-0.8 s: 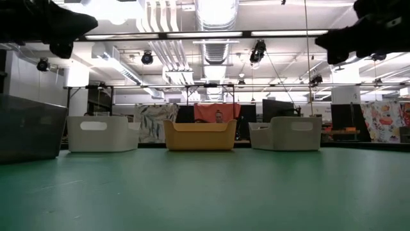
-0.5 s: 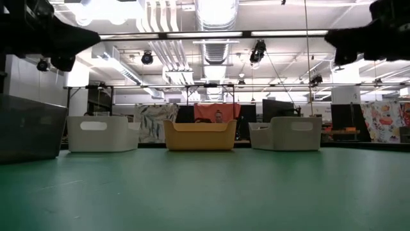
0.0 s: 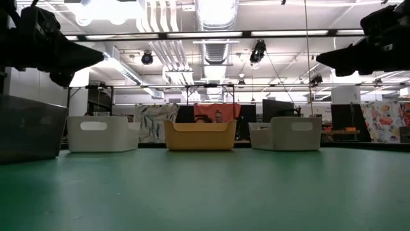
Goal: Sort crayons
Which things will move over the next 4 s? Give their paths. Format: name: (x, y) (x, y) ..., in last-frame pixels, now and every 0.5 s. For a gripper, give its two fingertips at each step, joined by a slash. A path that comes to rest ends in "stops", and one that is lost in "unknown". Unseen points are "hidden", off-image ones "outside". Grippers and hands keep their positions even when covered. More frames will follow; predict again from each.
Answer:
robot's left gripper: (103, 59)/(102, 57) (104, 64)/(104, 63) (105, 66)/(104, 65) (105, 68)/(104, 67) stops

